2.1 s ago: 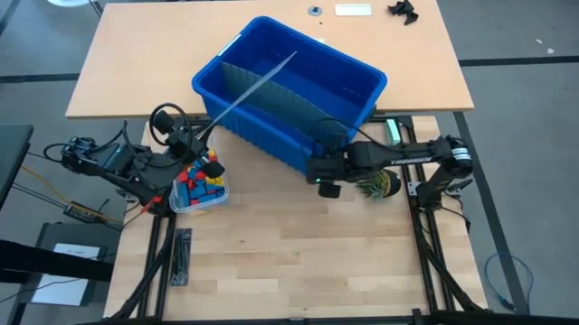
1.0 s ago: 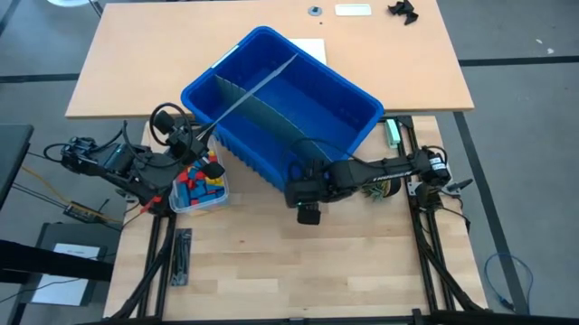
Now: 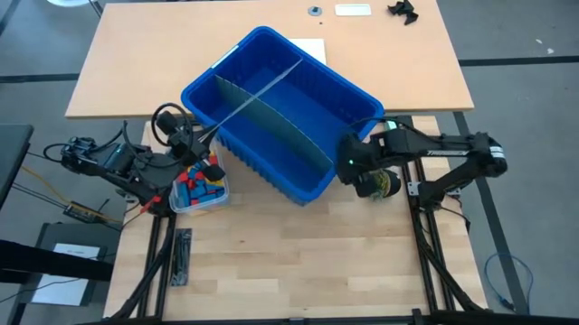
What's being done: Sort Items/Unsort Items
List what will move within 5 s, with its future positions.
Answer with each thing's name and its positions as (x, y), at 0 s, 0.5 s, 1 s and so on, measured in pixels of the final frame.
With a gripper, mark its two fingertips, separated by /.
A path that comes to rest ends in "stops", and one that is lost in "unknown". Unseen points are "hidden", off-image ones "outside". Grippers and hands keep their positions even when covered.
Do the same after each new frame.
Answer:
blue plastic bin: (282, 115) (283, 116) (303, 115) (310, 118) (303, 125) stops
grey slotted short divider: (254, 97) (267, 112) (267, 112) (267, 112) (272, 112) (285, 113) (296, 134) (301, 140) (306, 130) (313, 118) (325, 118)
grey slotted long divider: (273, 125) (272, 125) (288, 115) (293, 115) (289, 122) stops
robot's left gripper: (218, 126)/(219, 126) (225, 134)/(226, 135) (225, 134)/(226, 135) (225, 134)/(225, 134) (225, 133)/(226, 134) (241, 119)/(241, 120) (259, 142)/(259, 142) (261, 139)/(261, 140) (264, 129)/(264, 133) (250, 107)/(253, 119) (250, 102)/(254, 113)
robot's right gripper: (346, 174)/(341, 159) (339, 168)/(336, 162) (327, 175)/(327, 169) (297, 189)/(297, 183) (296, 202)/(294, 184) (330, 140)/(334, 118) (341, 132)/(344, 111) (336, 138)/(337, 124) (338, 123)/(339, 122) (376, 109)/(376, 109) (376, 113)/(376, 113)

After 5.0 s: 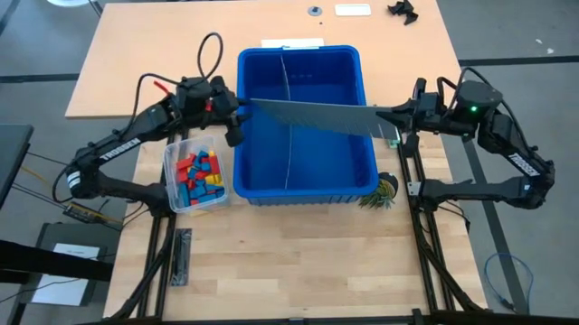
grey slotted short divider: (325, 118) (326, 120) (325, 118) (311, 107) (306, 110) (303, 110) (301, 111) (299, 109) (298, 109) stops
robot's left gripper: (250, 102)/(254, 113) (253, 96)/(256, 105) (265, 107)/(265, 108) (256, 95)/(256, 96) (251, 100)/(252, 101) (246, 100)/(246, 101) (243, 100)/(244, 100) (241, 97)/(241, 98) (239, 98)/(240, 99) (238, 98)/(238, 98) (236, 90)/(236, 90)
robot's right gripper: (376, 113)/(376, 113) (377, 116)/(377, 116) (374, 116)/(374, 116) (366, 106)/(366, 106) (368, 109)/(368, 109) (361, 111)/(361, 111) (358, 112)/(358, 112) (355, 114)/(355, 114) (351, 113)/(351, 113) (353, 107)/(353, 107) (350, 103)/(350, 103)

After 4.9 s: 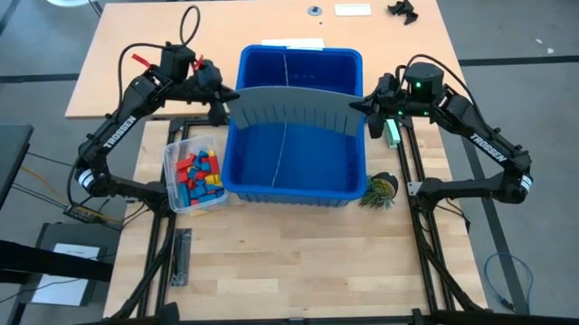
robot's left gripper: (236, 92)/(236, 93) (235, 91)/(235, 92) (234, 90)/(234, 91) (232, 95)/(232, 96) (231, 95)/(231, 96) (231, 101)/(232, 101) (231, 102)/(231, 102) (231, 107)/(231, 108) stops
robot's right gripper: (350, 104)/(350, 104) (348, 109)/(348, 109) (345, 115)/(345, 115) (347, 114)/(347, 114) (342, 115)/(342, 115) (342, 119)/(342, 119) (342, 122)/(342, 121) (341, 114)/(341, 114) (338, 104)/(338, 103) (341, 110)/(341, 110) (343, 105)/(343, 105)

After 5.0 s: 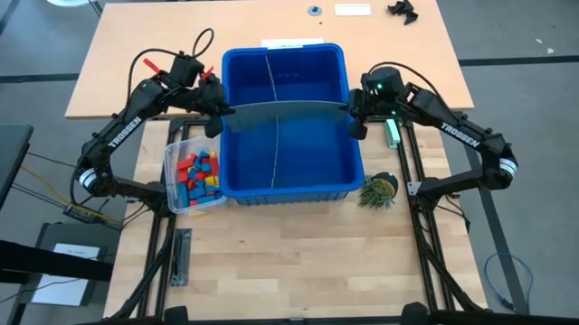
blue plastic bin: (289, 125) (289, 128) (290, 133) stops
grey slotted short divider: (285, 112) (286, 115) (287, 118) (288, 121) (288, 122) stops
grey slotted long divider: (276, 122) (275, 125) (277, 131) stops
robot's left gripper: (231, 109)/(231, 109) (232, 111)/(232, 111) (234, 113)/(234, 114) (234, 113)/(234, 114) (234, 113)/(234, 113) (235, 116)/(235, 117) (235, 119)/(235, 120) (232, 119)/(232, 120) (235, 126)/(235, 127) (238, 129)/(238, 130) (234, 119)/(234, 120)
robot's right gripper: (343, 105)/(343, 105) (342, 113)/(342, 112) (344, 114)/(344, 114) (343, 119)/(343, 119) (344, 116)/(344, 115) (346, 121)/(346, 121) stops

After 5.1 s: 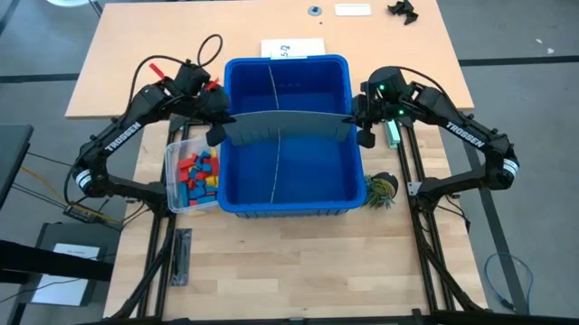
robot's left gripper: (233, 116)/(234, 117) (234, 105)/(234, 106) (233, 110)/(233, 110) (233, 113)/(233, 114) (233, 116)/(233, 117) (234, 119)/(234, 120) (234, 122)/(234, 123) (233, 123)/(233, 124) (235, 127)/(235, 128) (238, 132)/(238, 133) (238, 133)/(238, 134)

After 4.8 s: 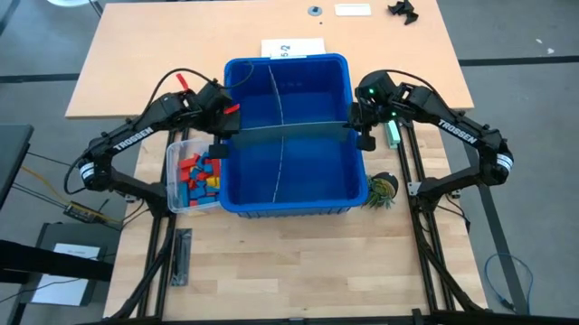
robot's left gripper: (236, 131)/(236, 132) (240, 134)/(240, 135) (244, 136)/(244, 137) (244, 135)/(244, 136) (246, 133)/(246, 134) (246, 133)/(246, 134) (246, 134)/(246, 135) (247, 136)/(247, 137) (249, 142)/(248, 143) stops
robot's right gripper: (343, 127)/(343, 126) (346, 127)/(346, 127) (346, 126)/(346, 126) (349, 117)/(351, 109) (310, 151)/(310, 144) (298, 145)/(298, 140) (295, 149)/(296, 146) (287, 146)/(287, 145) (288, 144)/(288, 143) (288, 144)/(288, 143) (287, 143)/(288, 138)

